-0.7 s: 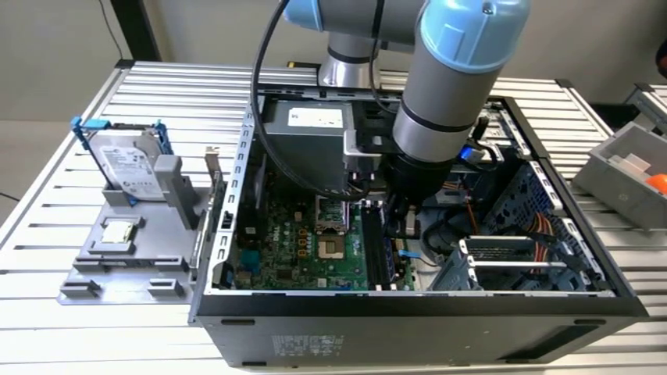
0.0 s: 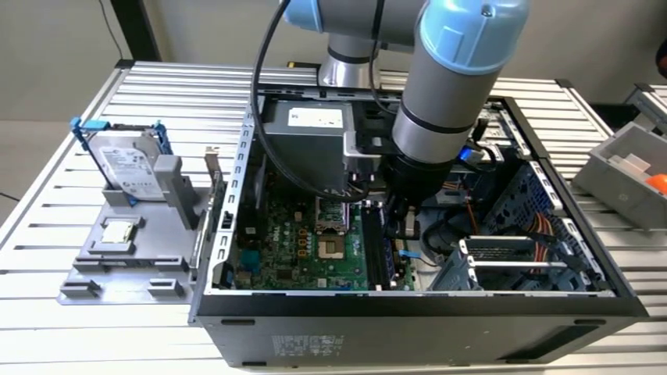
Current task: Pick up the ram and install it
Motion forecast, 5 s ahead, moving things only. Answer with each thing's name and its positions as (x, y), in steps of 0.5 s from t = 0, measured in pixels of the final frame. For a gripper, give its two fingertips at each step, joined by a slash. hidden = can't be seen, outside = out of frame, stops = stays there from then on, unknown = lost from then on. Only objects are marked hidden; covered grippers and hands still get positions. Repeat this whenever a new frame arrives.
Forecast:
gripper: (389, 235)/(389, 235) (389, 233)/(389, 233) (390, 229)/(390, 229) (390, 227)/(390, 227) (391, 226)/(391, 226) (392, 223)/(392, 223) (393, 220)/(393, 220) (394, 216)/(394, 216) stops

